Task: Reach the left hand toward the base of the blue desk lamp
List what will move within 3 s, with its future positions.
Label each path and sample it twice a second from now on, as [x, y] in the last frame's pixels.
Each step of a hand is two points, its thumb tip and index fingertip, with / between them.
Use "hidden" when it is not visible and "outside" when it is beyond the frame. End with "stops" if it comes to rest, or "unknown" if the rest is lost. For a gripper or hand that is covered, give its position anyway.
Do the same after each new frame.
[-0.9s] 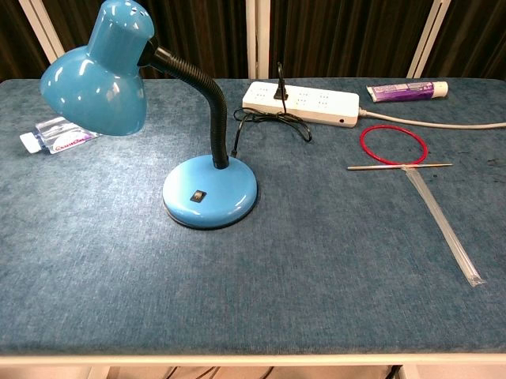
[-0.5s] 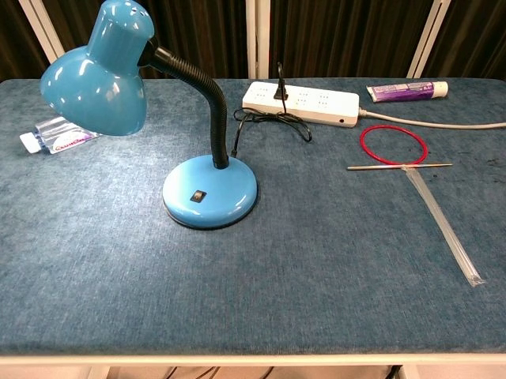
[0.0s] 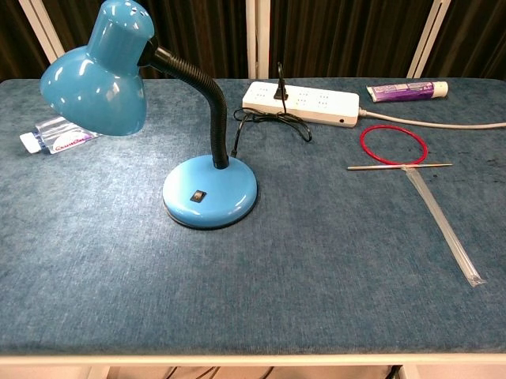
left robot hand: outside outside [73, 240]/[117, 171] [131, 251]/[177, 185] [150, 251]/[194, 187] [157, 253]/[202, 192] [159, 253]/[204, 194]

